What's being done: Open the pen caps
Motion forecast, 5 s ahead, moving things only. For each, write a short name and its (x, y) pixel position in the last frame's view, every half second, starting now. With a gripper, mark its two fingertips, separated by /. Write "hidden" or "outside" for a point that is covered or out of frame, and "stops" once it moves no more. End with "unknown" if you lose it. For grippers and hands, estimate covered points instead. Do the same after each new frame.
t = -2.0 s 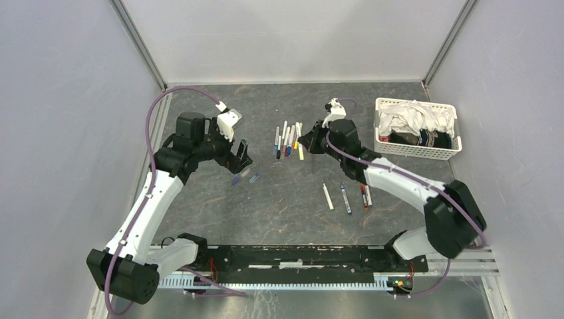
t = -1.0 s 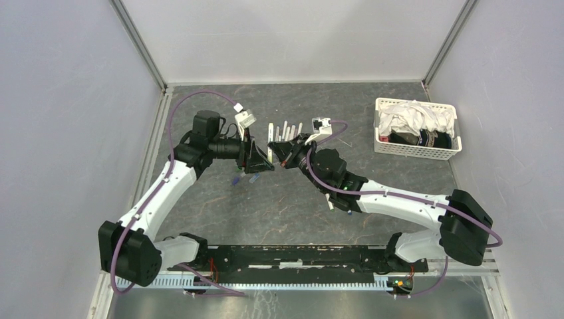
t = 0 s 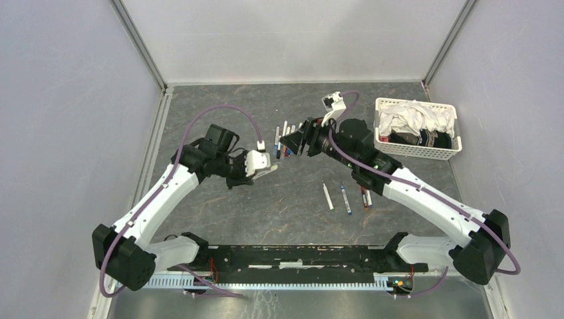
white marker with pale yellow ends: (263, 173) hidden hidden hidden hidden (321, 197) hidden (339, 197) stops
robot's left gripper: (253, 181)/(253, 182) (249, 192)/(249, 193) (248, 191)/(248, 192) (252, 188)/(252, 189) (245, 177)/(245, 178) (250, 184)/(250, 185) (254, 176)/(255, 183) (252, 136)/(263, 159) (234, 132)/(249, 153) (222, 135)/(239, 153) (223, 144)/(240, 163)
robot's right gripper: (281, 139)/(294, 136) (270, 180)/(279, 175) (255, 198)/(262, 195) (258, 196)/(259, 196) (298, 207)/(299, 206) (321, 189)/(322, 188) (338, 188)/(339, 188) (334, 190)/(343, 188) (334, 180)/(345, 179) (298, 128)/(307, 127) (299, 127)/(306, 126)

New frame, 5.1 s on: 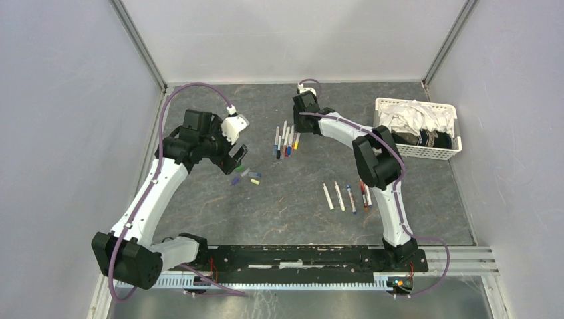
white marker with bright yellow ends: (298, 136) (306, 140) (311, 145) (286, 156) (276, 153) (265, 150) (265, 150) (258, 164) (255, 179) (261, 184) (275, 190)
bright yellow cap: (296, 145) (308, 149) (312, 154) (290, 170) hidden hidden hidden hidden hidden hidden hidden
robot's left gripper: (223, 144)/(240, 163) (222, 145)/(239, 164) (224, 146)/(241, 164) (241, 145)/(256, 163) (257, 154)/(266, 171) (265, 158)/(271, 172) (266, 172)/(266, 173) (246, 174)/(247, 175) (244, 186)/(244, 188) (243, 185)/(243, 187) (251, 180)/(250, 181)
robot's right gripper: (299, 128)/(305, 127) (307, 133)/(309, 133) (314, 140)/(314, 140) (286, 147)/(286, 147) (273, 146)/(273, 146) (265, 146)/(265, 146) (269, 146)/(269, 146) (276, 127)/(292, 124) (258, 170)/(268, 164) (250, 192)/(256, 189) (265, 191)/(265, 191)

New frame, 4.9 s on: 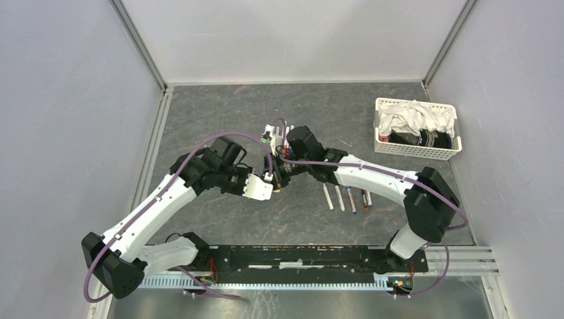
white marker with bright yellow ends: (265, 187) (304, 201) (329, 184) (334, 188) (336, 191) (338, 194) (342, 195) stops
thin pink pen: hidden (301, 142) (301, 142) (301, 142) (301, 142) (301, 142) (301, 142) (301, 142) (304, 143) (324, 144) (338, 141)
translucent pink cap: hidden (301, 152) (301, 152) (301, 152) (301, 152) (301, 152) (301, 152) (301, 152) (305, 152) (326, 152) (340, 150)
robot's left gripper: (245, 182)/(245, 184) (238, 175)/(238, 176) (255, 174)/(255, 176) (258, 170)/(259, 175) (260, 147)/(263, 155) (215, 110)/(236, 126) (215, 120)/(235, 136) (215, 134)/(234, 151) (213, 131)/(233, 149) (220, 130)/(239, 149) (215, 126)/(236, 147)
robot's right gripper: (257, 191)/(257, 191) (302, 204)/(303, 203) (327, 182)/(328, 181) (332, 187)/(334, 186) (333, 188)/(336, 188) (338, 190)/(341, 190) (322, 159)/(330, 158) (299, 140)/(308, 138) (307, 137)/(307, 137) (310, 127)/(310, 127) (330, 130)/(345, 131)

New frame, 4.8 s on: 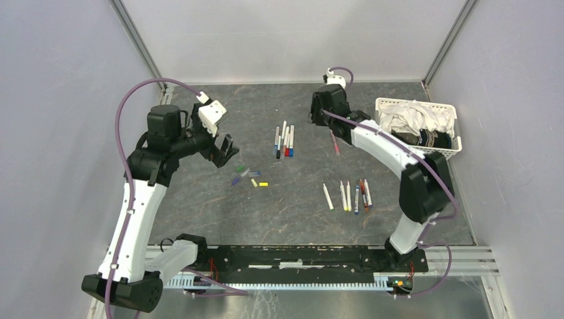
thin pink pen: (335, 142) (344, 140) (350, 139) (336, 141) (294, 143) (266, 143) (262, 143) (256, 153) (255, 176) hidden hidden
translucent pink cap: (337, 151) (346, 149) (352, 148) (336, 151) (294, 156) (266, 158) (260, 156) (249, 163) hidden hidden hidden
robot's left gripper: (219, 128)/(238, 148) (216, 128)/(236, 149) (216, 130)/(236, 151) (222, 136)/(239, 157) (243, 148)/(256, 163) (257, 153)/(264, 166) (263, 162)/(264, 163) (249, 168)/(249, 168) (244, 181)/(244, 182) (241, 182)/(241, 182) (248, 181)/(248, 181)
robot's right gripper: (312, 114)/(322, 115) (339, 137)/(355, 137) (346, 140)/(352, 140) (338, 143)/(338, 143) (287, 138)/(287, 138) (264, 143)/(264, 143) (262, 143)/(262, 143) (264, 134)/(280, 133) (262, 166)/(272, 163) (250, 192)/(255, 190) (262, 195)/(263, 195)

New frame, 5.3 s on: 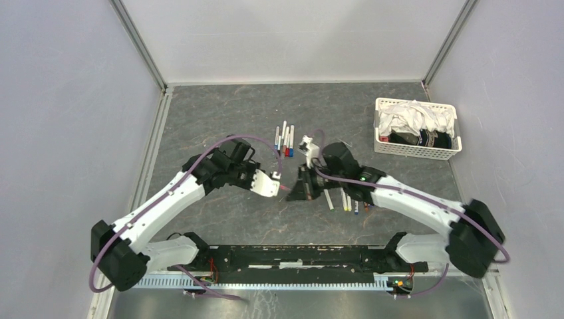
thin pink pen: (294, 191) (324, 192) (335, 190) stops
robot's left gripper: (252, 173)/(252, 173) (245, 172)/(245, 172) (260, 169)/(260, 169) (264, 168)/(265, 171) (264, 161)/(265, 166) (218, 116)/(239, 136) (220, 131)/(239, 151) (222, 135)/(241, 155) (222, 135)/(241, 156) (224, 137)/(242, 158) (235, 145)/(251, 164)
robot's right gripper: (287, 198)/(287, 198) (319, 201)/(320, 201) (332, 191)/(333, 191) (332, 193)/(338, 192) (328, 180)/(339, 179) (294, 138)/(304, 136) (294, 135)/(301, 134) (297, 138)/(305, 137) (290, 132)/(297, 132) (298, 137)/(301, 137) (301, 139)/(301, 139)

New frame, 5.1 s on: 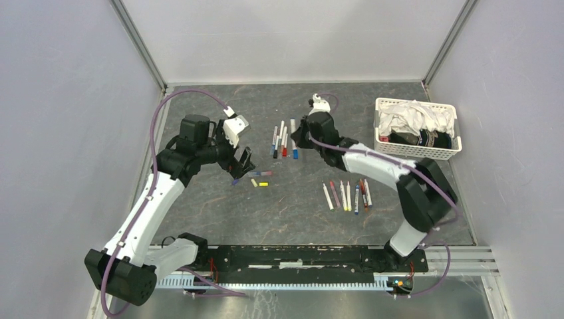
white marker with blue ends: (293, 139) (258, 140) (260, 140) (260, 154) (257, 174) (262, 181) (266, 188) (284, 195) (326, 198) (357, 183) (358, 183)
blue marker cap: (295, 154) (259, 159) (255, 159) (250, 159) hidden hidden hidden hidden hidden hidden hidden
robot's left gripper: (239, 147)/(254, 165) (253, 153)/(265, 167) (258, 165)/(259, 165) (243, 169)/(243, 170) (238, 184)/(238, 185) (239, 190)/(239, 192) (238, 184)/(238, 185) (234, 174)/(234, 175) (242, 172)/(242, 173) (245, 179)/(245, 183) (248, 153)/(255, 176)
robot's right gripper: (294, 136)/(294, 136) (259, 138)/(259, 138) (263, 139)/(263, 139) (275, 129)/(289, 128) (261, 166)/(273, 161) (258, 183)/(266, 179) (255, 198)/(256, 198) (292, 209)/(293, 208) (327, 190)/(329, 190) (352, 183)/(354, 182) (350, 187)/(355, 186)

